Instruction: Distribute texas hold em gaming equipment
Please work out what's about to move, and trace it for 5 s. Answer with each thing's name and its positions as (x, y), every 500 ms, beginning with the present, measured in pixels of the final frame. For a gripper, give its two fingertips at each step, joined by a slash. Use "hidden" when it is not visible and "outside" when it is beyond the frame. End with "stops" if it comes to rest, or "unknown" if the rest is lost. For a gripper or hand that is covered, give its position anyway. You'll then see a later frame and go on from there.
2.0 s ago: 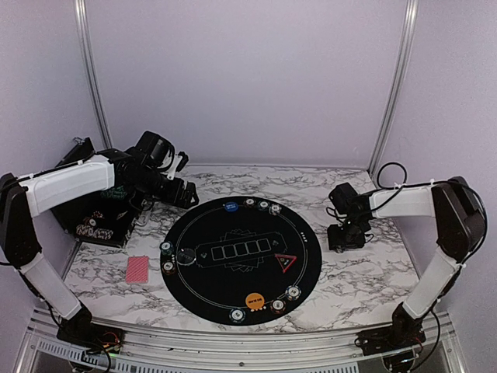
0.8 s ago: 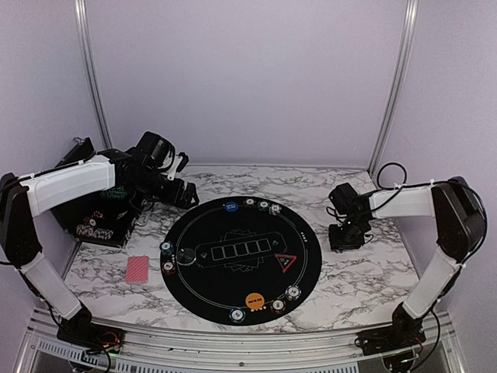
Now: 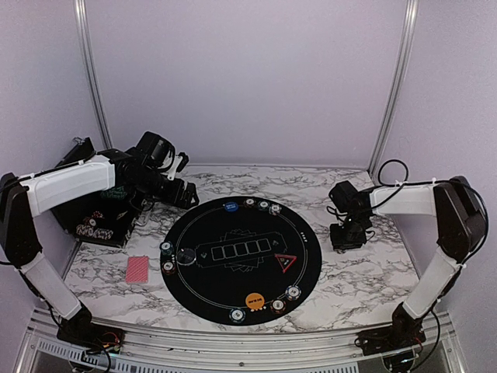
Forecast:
poker chip stack: (340, 248) (329, 233) (289, 231) (257, 248) (238, 259) (238, 260) (238, 260) (238, 260) (238, 260) hidden hidden
robot's left gripper: (171, 197)/(197, 202) (171, 198)/(197, 202) (168, 196)/(195, 202) (165, 195)/(192, 200) (165, 195)/(192, 200) (169, 198)/(196, 203) (193, 221)/(221, 231) (218, 241)/(244, 256) (227, 252)/(250, 267) (227, 255)/(244, 268) (230, 257)/(243, 268)
robot's right gripper: (335, 248)/(346, 247) (323, 233)/(334, 232) (279, 234)/(290, 230) (238, 252)/(249, 247) (231, 264)/(245, 256) (222, 252)/(243, 242) (268, 198)/(292, 194) (301, 163)/(328, 163) stops

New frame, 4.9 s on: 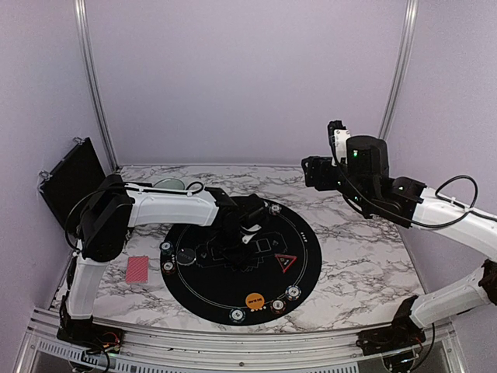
robot's left gripper: (230, 257)/(244, 268) (232, 258)/(242, 267) (232, 258)/(242, 266) (229, 255)/(239, 263) (212, 245)/(222, 251) (196, 235)/(206, 241) (183, 231)/(194, 236) (171, 233)/(182, 237) (165, 235)/(176, 238) stops
robot's right gripper: (303, 162)/(330, 162) (303, 163)/(330, 163) (302, 164)/(329, 164) (300, 167)/(327, 167) (298, 172)/(325, 171) (296, 175)/(322, 173) (295, 175)/(321, 173) (293, 177)/(320, 175) (291, 178)/(318, 176) stops

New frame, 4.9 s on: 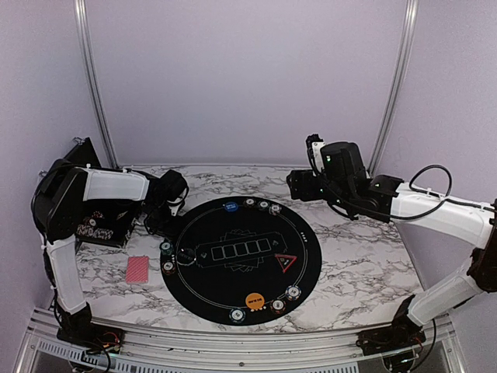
robot's left gripper: (164, 235)/(174, 238) (162, 234)/(175, 238) (159, 232)/(175, 238) (161, 223)/(182, 230) (161, 220)/(187, 228) (162, 216)/(188, 223) (161, 210)/(188, 217) (131, 218)/(162, 217) (112, 245)/(143, 241) (116, 257)/(147, 254) (122, 266)/(151, 265)
robot's right gripper: (288, 179)/(314, 176) (287, 180)/(312, 178) (287, 180)/(313, 178) (286, 182)/(314, 179) (285, 184)/(316, 181) (284, 183)/(315, 180) (284, 183)/(315, 181) (282, 183)/(314, 179) (276, 189)/(306, 181) stops

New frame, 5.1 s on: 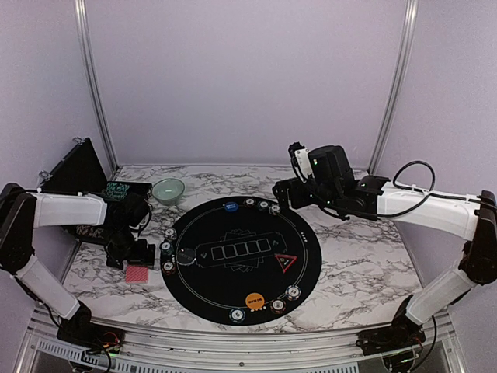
red-backed card deck: (137, 270) (137, 270) (137, 270) (137, 270) (138, 270) (138, 269) (136, 266) (156, 262) (180, 257) (196, 258) (201, 259)
red-backed playing card: (137, 269) (137, 269) (137, 269) (137, 269) (138, 269) (138, 268) (136, 265) (156, 261) (180, 256) (196, 258) (201, 258)
robot's left gripper: (122, 267)/(152, 266) (127, 269)/(150, 268) (128, 269)/(148, 267) (128, 271)/(152, 269) (128, 273)/(150, 270) (128, 273)/(148, 271) (125, 267)/(145, 267) (141, 249)/(162, 252) (170, 247)/(191, 255) (187, 254)/(206, 264) (192, 253)/(211, 264)
robot's right gripper: (274, 190)/(304, 182) (274, 189)/(303, 181) (273, 191)/(303, 182) (273, 192)/(302, 184) (272, 192)/(301, 184) (271, 193)/(300, 184) (270, 192)/(298, 184) (264, 192)/(287, 189) (243, 216)/(255, 222) (233, 230)/(241, 240) (226, 237)/(233, 247)

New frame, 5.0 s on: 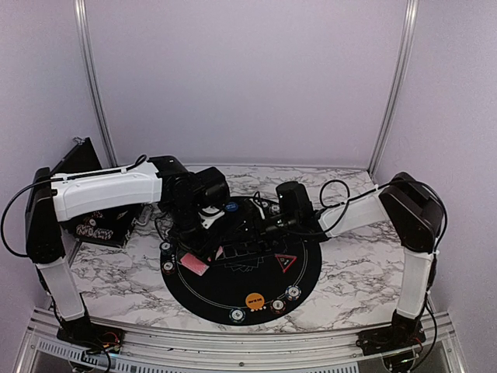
red-backed playing card: (201, 258) (203, 260) (203, 258) (203, 257) (203, 257) (203, 257) (203, 256) (205, 255) (205, 255) (208, 252) (212, 249)
robot's right gripper: (225, 237)/(233, 247) (217, 244)/(224, 254) (208, 248)/(215, 258) (207, 249)/(215, 258) (208, 247)/(216, 255) (211, 244)/(219, 252) (213, 242)/(221, 250) (217, 240)/(225, 248) (212, 245)/(220, 253) (209, 248)/(217, 256) (214, 242)/(223, 250)

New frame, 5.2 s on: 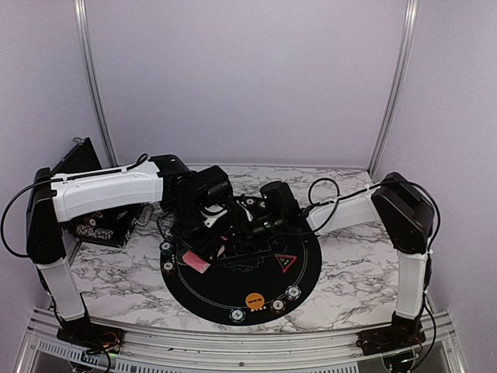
red-backed card deck: (203, 256) (203, 256) (203, 256) (203, 257) (203, 257) (203, 257) (205, 256) (206, 256) (203, 259) (197, 259) (190, 260)
red-backed playing card: (212, 249) (212, 249) (212, 249) (212, 249) (212, 249) (212, 249) (213, 247) (216, 244) (219, 241) (227, 233) (234, 224)
robot's left gripper: (194, 250)/(213, 262) (194, 250)/(213, 262) (194, 250)/(213, 261) (194, 250)/(213, 262) (194, 251)/(213, 263) (194, 251)/(213, 263) (195, 250)/(214, 262) (197, 250)/(216, 261) (194, 252)/(213, 264) (188, 257)/(207, 269) (183, 260)/(202, 271)
robot's right gripper: (215, 241)/(224, 248) (223, 233)/(230, 240) (223, 235)/(227, 240) (223, 237)/(225, 240) (223, 240)/(225, 243) (224, 242)/(224, 242) (226, 240)/(226, 240) (229, 238)/(229, 238) (233, 235)/(233, 235) (238, 233)/(238, 233) (246, 225)/(246, 225)

